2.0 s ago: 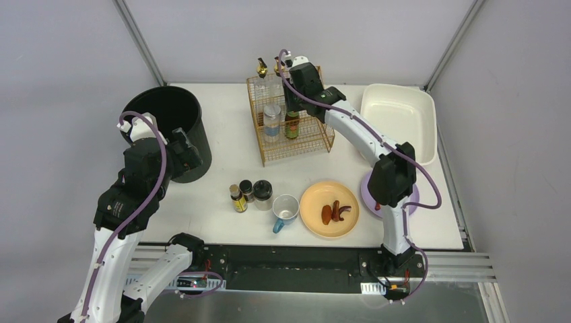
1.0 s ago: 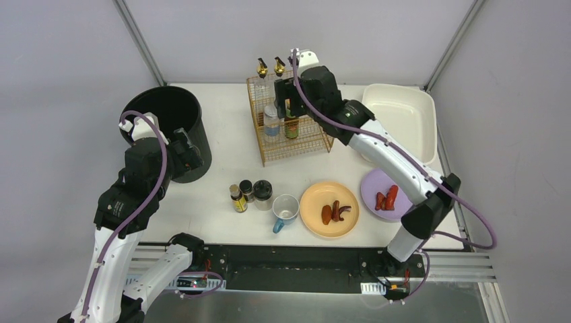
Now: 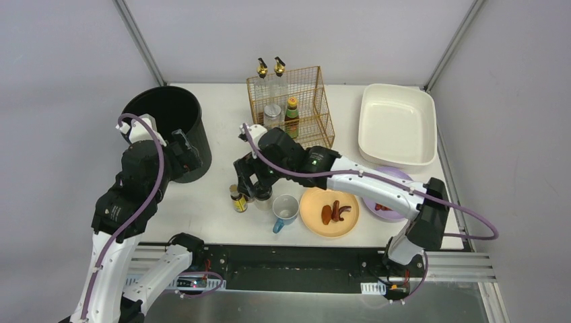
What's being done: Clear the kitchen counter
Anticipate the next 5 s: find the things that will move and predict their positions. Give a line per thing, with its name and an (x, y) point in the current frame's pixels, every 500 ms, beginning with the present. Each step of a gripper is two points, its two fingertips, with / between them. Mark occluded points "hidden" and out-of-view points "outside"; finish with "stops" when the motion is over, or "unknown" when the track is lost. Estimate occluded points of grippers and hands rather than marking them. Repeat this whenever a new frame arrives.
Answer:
small yellow-label bottle: (238, 199) (238, 199) (238, 199) (238, 199) (234, 205) (229, 189) (252, 147) (271, 123) (272, 135) (272, 145) (272, 145)
robot's left gripper: (164, 160)/(195, 149) (164, 160)/(194, 149) (164, 160)/(194, 149) (164, 161)/(194, 150) (164, 161)/(194, 150) (164, 161)/(194, 150) (165, 161)/(195, 150) (171, 160)/(202, 150) (178, 159)/(208, 152) stops
robot's right gripper: (239, 189)/(257, 174) (226, 199)/(243, 185) (226, 199)/(243, 185) (230, 197)/(239, 189) (229, 201)/(235, 195) (225, 180)/(232, 174) (256, 130)/(263, 125) (270, 109)/(277, 105) (269, 115)/(276, 112) (268, 131)/(274, 129) (263, 132)/(281, 126)

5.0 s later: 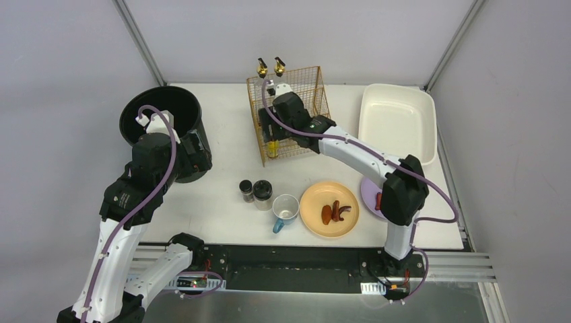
glass jar with black lid: (262, 195) (262, 195) (262, 195) (262, 195) (262, 195) (262, 194) (263, 193) (280, 168) (311, 124) (314, 106) (311, 104)
robot's right gripper: (263, 132)/(281, 126) (267, 131)/(288, 122) (270, 187)/(289, 167) (258, 201)/(277, 183) (255, 198)/(274, 182) (257, 200)/(271, 188) (258, 199)/(271, 187) (269, 171)/(284, 159) (307, 121)/(325, 116) (312, 97)/(330, 95) (307, 103)/(323, 101)

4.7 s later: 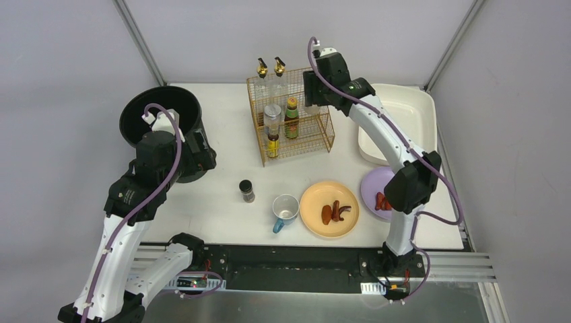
glass jar with black lid: (312, 100) (310, 108) (309, 115) (309, 119) (309, 120) (309, 120) (309, 120) (309, 120) (309, 120) (309, 120) hidden
small black-capped spice shaker: (247, 191) (247, 191) (247, 191) (247, 191) (247, 191) (247, 191) (247, 191) (247, 191) (247, 191) (245, 189) (259, 166)
robot's right gripper: (308, 99)/(326, 96) (306, 107)/(322, 106) (304, 112)/(320, 111) (302, 111)/(321, 110) (310, 97)/(332, 97) (280, 137)/(301, 127) (248, 182)/(266, 167) (238, 190)/(257, 176) (239, 191)/(253, 181) (240, 190)/(248, 184) (246, 163)/(256, 157)

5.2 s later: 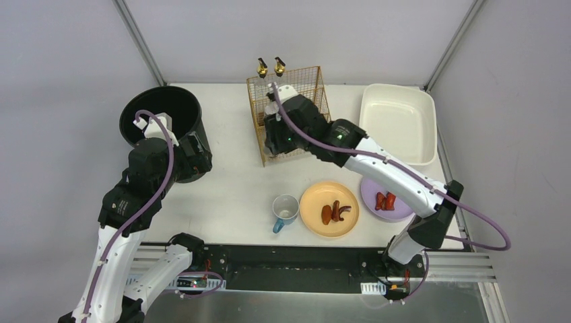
small black-capped spice shaker: (272, 147) (300, 123) (295, 129) (291, 134) (289, 137) stops
robot's left gripper: (180, 159)/(209, 152) (180, 159)/(210, 152) (181, 159)/(211, 152) (181, 159)/(211, 152) (181, 159)/(211, 152) (181, 159)/(211, 152) (182, 158)/(212, 152) (186, 158)/(215, 152) (206, 161)/(233, 158) (218, 172)/(244, 169) (230, 180)/(254, 179)
robot's right gripper: (268, 142)/(279, 137) (297, 119)/(308, 117) (292, 128)/(303, 126) (287, 132)/(298, 130) (284, 137)/(296, 134) (280, 137)/(300, 133) (291, 126)/(317, 123) (298, 161)/(321, 158) (292, 203)/(312, 198) (289, 206)/(306, 202) (290, 204)/(303, 202)

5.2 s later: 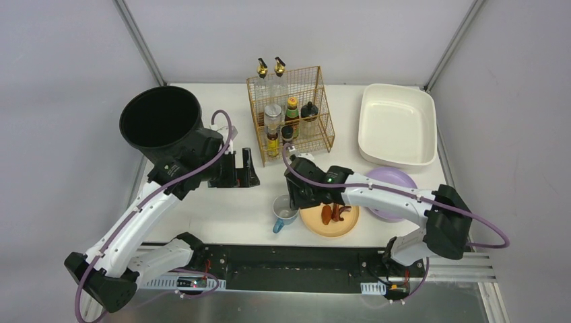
blue mug: (285, 211) (286, 211) (307, 184) (349, 147) (379, 130) (387, 135) (391, 121) (392, 106) stops
robot's left gripper: (234, 182)/(259, 181) (236, 181)/(261, 181) (238, 182)/(263, 181) (244, 187)/(269, 188) (251, 190)/(275, 193) (250, 191)/(275, 194) (251, 190)/(275, 193) (253, 191)/(277, 193) (254, 192)/(278, 194) (254, 192)/(278, 194) (261, 197)/(285, 200)
robot's right gripper: (291, 206)/(301, 204) (296, 207)/(296, 207) (312, 183)/(312, 183) (365, 144)/(366, 144) (396, 135)/(397, 135) (401, 141)/(402, 141) (411, 122)/(411, 122) (403, 114)/(403, 114) (395, 107)/(399, 112) (392, 98)/(400, 110) (403, 97)/(414, 113)

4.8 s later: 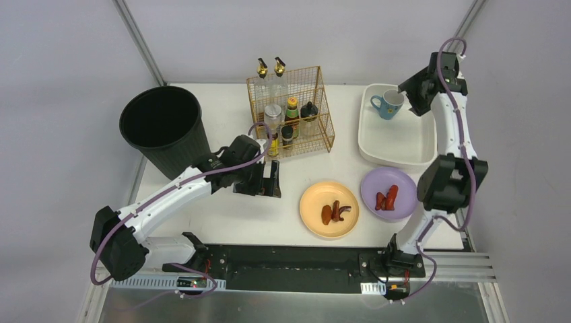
orange plate: (329, 210) (329, 210) (329, 210) (329, 210) (332, 208) (325, 201) (324, 180) (283, 130) (230, 102) (186, 96) (156, 105)
orange-brown chicken wing: (327, 214) (327, 214) (327, 214) (327, 214) (328, 213) (324, 206) (321, 185) (282, 136) (232, 109) (193, 104) (168, 116)
dark red-brown meat scraps: (339, 211) (339, 211) (339, 211) (339, 211) (342, 210) (336, 198) (336, 178) (297, 129) (244, 99) (202, 91) (174, 103)
robot's left gripper: (257, 193)/(281, 195) (271, 204)/(295, 205) (286, 206)/(308, 202) (296, 213)/(309, 208) (306, 210)/(308, 210) (299, 210)/(299, 210) (298, 190)/(299, 190) (256, 141)/(256, 141) (207, 122)/(207, 122) (166, 116)/(166, 115) (130, 125)/(131, 125)
robot's right gripper: (401, 93)/(412, 108) (381, 116)/(394, 131) (375, 131)/(387, 145) (374, 142)/(386, 154) (372, 147)/(384, 158) (372, 147)/(384, 158) (373, 144)/(385, 156) (372, 143)/(384, 155) (366, 145)/(378, 157) (358, 150)/(369, 161) (354, 151)/(365, 161)

